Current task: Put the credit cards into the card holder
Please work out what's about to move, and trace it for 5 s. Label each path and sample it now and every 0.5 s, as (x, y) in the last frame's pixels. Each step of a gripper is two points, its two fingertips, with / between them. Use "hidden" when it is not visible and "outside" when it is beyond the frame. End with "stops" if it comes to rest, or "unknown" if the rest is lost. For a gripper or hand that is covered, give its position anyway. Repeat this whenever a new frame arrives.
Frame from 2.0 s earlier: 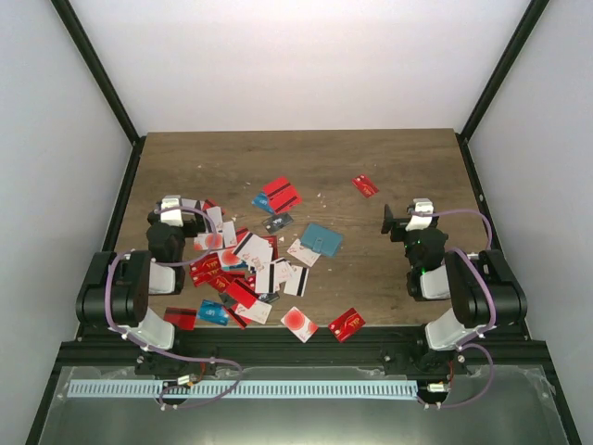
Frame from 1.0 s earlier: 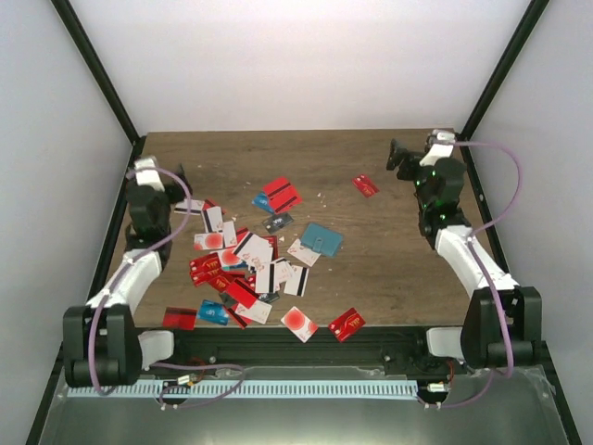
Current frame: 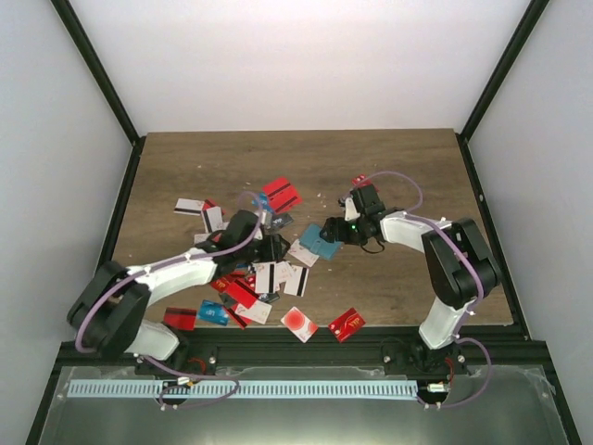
teal card holder: (321, 240) (321, 241) (322, 243) (324, 244) (323, 245) (321, 241) (318, 224) (315, 210) (318, 208) (322, 209) (326, 214)
robot's left gripper: (275, 247)/(289, 245) (302, 244)/(310, 244) (311, 236)/(320, 237) (305, 237)/(315, 240) (308, 248)/(318, 250) (300, 231)/(318, 236) (285, 223)/(307, 228) (304, 222)/(311, 225) (312, 222)/(312, 222) (312, 225)/(312, 225) (318, 231)/(317, 231)
robot's right gripper: (320, 235)/(341, 237) (322, 240)/(340, 242) (325, 256)/(343, 260) (332, 243)/(346, 250) (331, 251)/(334, 254) (331, 248)/(332, 249) (328, 225)/(329, 225) (326, 218)/(327, 219) (325, 211)/(333, 216) (333, 216)/(331, 213) (334, 217)/(332, 216)

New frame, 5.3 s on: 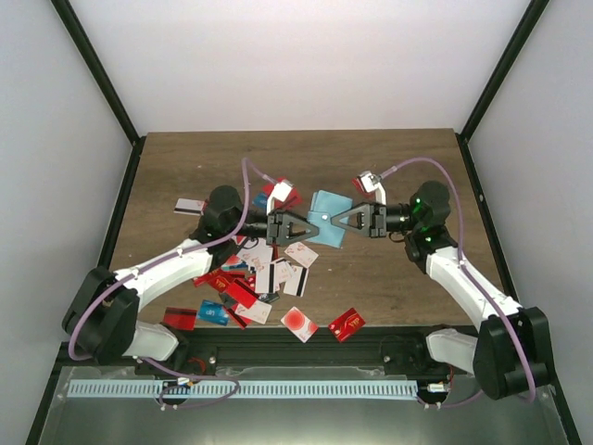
teal card holder: (329, 219) (329, 210) (330, 217) (329, 223) (328, 226) (327, 228) (327, 229) (328, 230) (328, 231) (329, 236) (332, 249)
robot's left gripper: (319, 229)/(318, 231) (286, 202)/(307, 212) (298, 214)/(323, 230) (306, 212)/(330, 230) (303, 210)/(325, 226) (302, 210)/(324, 226) (239, 187)/(264, 188) (296, 219)/(314, 231) (310, 222)/(325, 231) (315, 224)/(315, 224) (323, 241)/(323, 241)
robot's right gripper: (332, 219)/(332, 218) (331, 208)/(332, 209) (333, 217)/(334, 218) (331, 225)/(332, 226) (330, 225)/(331, 226) (329, 226)/(330, 227) (329, 231)/(331, 232) (329, 232)/(331, 233) (330, 231)/(332, 232) (331, 234)/(333, 234) (335, 255)/(349, 261)

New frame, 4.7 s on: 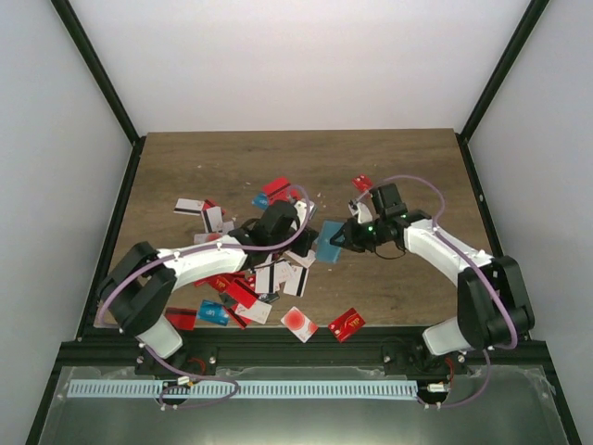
teal card holder: (330, 241) (333, 251) (336, 256) (341, 258) (345, 258) (341, 254) stops
robot's left gripper: (317, 233)/(317, 233) (325, 245)/(325, 245) (330, 241)/(330, 241) (337, 240)/(337, 240) (345, 242)/(345, 242) (324, 232)/(324, 232) (319, 235)/(319, 235) (313, 244)/(313, 244) (318, 250)/(318, 250) (326, 250)/(326, 250) (295, 248)/(311, 251)
robot's right gripper: (331, 242)/(335, 243) (335, 254)/(357, 263) (332, 250)/(356, 259) (341, 253)/(363, 262) (354, 257)/(366, 264) (345, 255)/(356, 262) (340, 252)/(350, 260) (335, 246)/(344, 252) (331, 241)/(340, 248) (329, 243)/(338, 250) (326, 245)/(334, 251)

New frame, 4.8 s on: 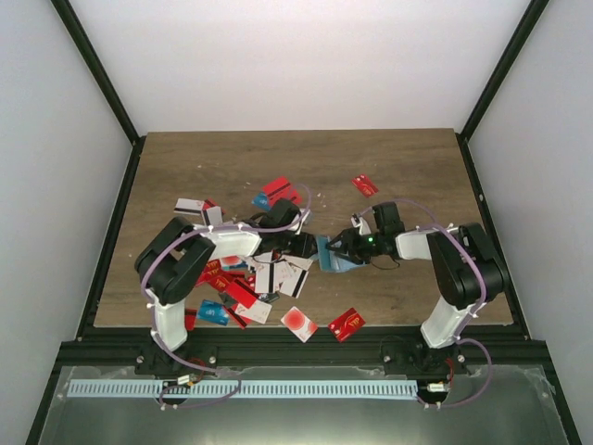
teal card holder: (341, 254) (337, 254) (343, 253) (346, 253) (348, 253) (351, 253) stops
red VIP card: (347, 324) (347, 324) (347, 324) (347, 324) (347, 324) (347, 324) (344, 324) (344, 324) (340, 323) (335, 322) (334, 322)
robot's left gripper: (307, 248)/(318, 249) (280, 252)/(299, 256) (270, 285)/(288, 291) (292, 299)/(304, 304) (321, 306)/(328, 311) (331, 309)/(337, 314) (333, 313)/(338, 316) (334, 317)/(338, 320) (337, 320)/(340, 323) (339, 323)/(343, 325) (333, 312)/(337, 314)
robot's right gripper: (327, 247)/(336, 253) (324, 245)/(333, 251) (327, 247)/(339, 252) (346, 267)/(362, 274) (353, 304)/(367, 313) (354, 321)/(366, 332) (349, 316)/(359, 327) (347, 317)/(356, 329) (343, 319)/(350, 328) (341, 317)/(346, 324) (342, 323)/(349, 330)

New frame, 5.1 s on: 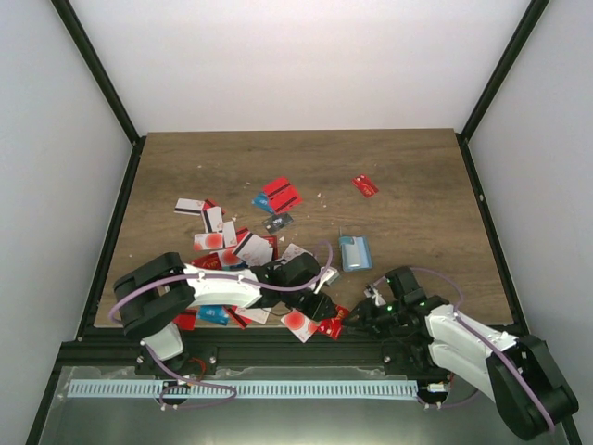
red VIP card: (334, 322) (334, 321) (335, 321) (336, 318) (333, 301) (323, 263) (319, 253) (316, 244) (309, 248) stops
robot's left gripper: (332, 312)/(336, 314) (328, 315)/(332, 317) (329, 314)/(333, 316) (329, 321)/(333, 323) (316, 280)/(323, 283) (301, 252)/(307, 257) (309, 256)/(311, 259) (313, 250)/(313, 250) (306, 254)/(306, 254) stops
robot's right gripper: (342, 324)/(349, 331) (333, 325)/(341, 332) (334, 325)/(340, 330) (338, 317)/(339, 318) (336, 295)/(337, 295) (326, 257)/(326, 257) (321, 253)/(321, 253) (326, 231)/(331, 231) (372, 243)/(376, 244) (361, 251)/(363, 252) (345, 249)/(347, 249)

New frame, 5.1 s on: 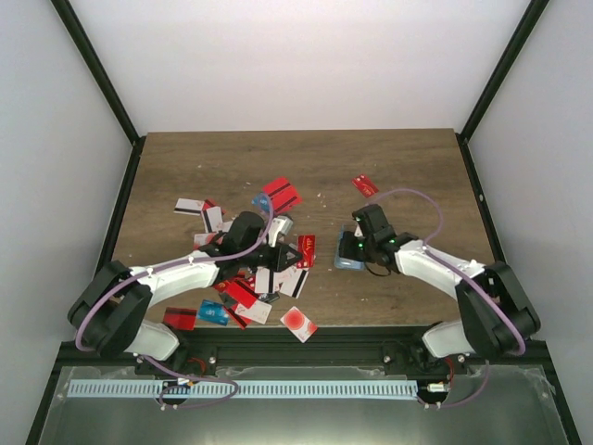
teal card holder: (349, 249) (334, 249) (334, 245) (332, 237) (334, 235) (338, 236) (339, 236) (339, 237) (340, 237) (337, 238) (335, 251)
red VIP card: (306, 251) (303, 250) (314, 222) (315, 219) (315, 221) (316, 222) (316, 224) (315, 226) (317, 229) (314, 235) (311, 241)
robot's left gripper: (302, 257)/(302, 257) (298, 256)/(298, 256) (308, 228)/(308, 228) (310, 224)/(310, 224) (310, 225)/(310, 225) (312, 225)/(312, 225) (311, 228)/(311, 228) (311, 231)/(311, 231) (312, 233)/(312, 233) (311, 241)/(311, 241) (308, 246)/(308, 246)
robot's right gripper: (340, 247)/(341, 247) (321, 249)/(326, 250) (315, 245)/(322, 245) (322, 242)/(329, 242) (326, 248)/(335, 250) (325, 239)/(334, 242) (325, 234)/(339, 239) (325, 228)/(343, 235) (332, 231)/(341, 235) (336, 235)/(337, 235) (343, 253)/(344, 253)

